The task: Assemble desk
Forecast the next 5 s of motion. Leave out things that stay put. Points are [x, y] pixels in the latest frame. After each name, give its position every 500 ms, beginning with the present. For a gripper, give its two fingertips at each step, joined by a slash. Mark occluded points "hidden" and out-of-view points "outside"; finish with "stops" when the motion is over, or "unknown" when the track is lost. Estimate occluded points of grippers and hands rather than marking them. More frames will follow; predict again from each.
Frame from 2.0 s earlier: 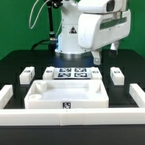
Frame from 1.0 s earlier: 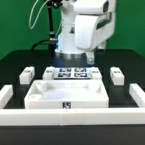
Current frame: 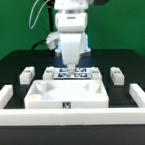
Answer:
white square tabletop: [67, 95] [67, 95] [67, 95] [67, 96] [85, 97] [98, 98] stops
gripper: [70, 75]/[70, 68] [68, 87]/[69, 79] [68, 84]/[68, 82] [68, 83]/[68, 83] [84, 85]/[84, 84] [96, 87]/[95, 87] [95, 88]/[95, 86] [96, 92]/[94, 83] [96, 92]/[94, 83] [99, 83]/[104, 75] [101, 82]/[113, 74]

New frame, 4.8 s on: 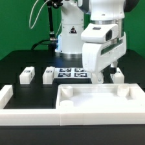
white table leg: [117, 76] [117, 76] [117, 76] [117, 76] [117, 76] [117, 76] [117, 76] [118, 76] [118, 75] [120, 56] [121, 63]
gripper: [102, 82]/[112, 74] [104, 79]/[120, 73] [111, 78]/[131, 74] [115, 74]/[136, 72] [110, 76]/[130, 72] [111, 75]/[131, 73] [111, 77]/[129, 77] [114, 78]/[125, 78] [115, 78]/[124, 78] [117, 57]/[126, 56] [118, 61]/[128, 60]

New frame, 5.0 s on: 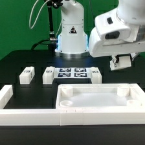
white table leg: [121, 63] [127, 43] [134, 47] [135, 54] [135, 65] [135, 75] [137, 76] [137, 79] [136, 81] stops
gripper: [118, 61]/[128, 60] [124, 32]/[135, 31] [127, 39]/[139, 37] [130, 39]/[142, 37] [125, 54]/[137, 52] [129, 61]/[141, 60] [131, 62]/[143, 61] [132, 66]/[144, 64] [130, 68]/[142, 66] [124, 69]/outside [123, 69]/outside

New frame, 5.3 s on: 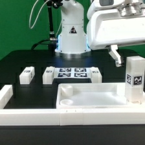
gripper: [124, 66]/outside [125, 70]/outside [128, 72]/outside [128, 72]/[141, 71] [124, 72]/[134, 72] [128, 70]/[139, 71] [122, 69]/outside [126, 74]/outside [130, 73]/[144, 71] [129, 72]/[142, 73] [132, 71]/[142, 74]

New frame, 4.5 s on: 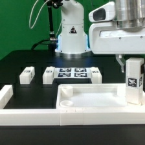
gripper: [129, 72]/[142, 73] [132, 71]/[142, 74] [125, 73]/outside [124, 74]/outside [129, 73]/[142, 71] [128, 72]/[140, 73] [132, 71]/[140, 74] [132, 70]/[143, 75] [125, 71]/outside [126, 74]/outside [132, 73]/outside

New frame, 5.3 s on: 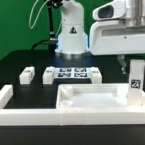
white square tabletop: [98, 99] [98, 99] [98, 97] [98, 96] [97, 96] [97, 98] stops
gripper: [130, 73]/[144, 73] [129, 72]/[139, 74] [132, 71]/[139, 75] [134, 71]/[135, 74] [134, 69]/[135, 75] [134, 53]/[137, 57] [131, 53]/[137, 57] [127, 50]/[143, 51] [115, 60]/[137, 60] [105, 69]/[127, 68] [95, 75]/[117, 72]

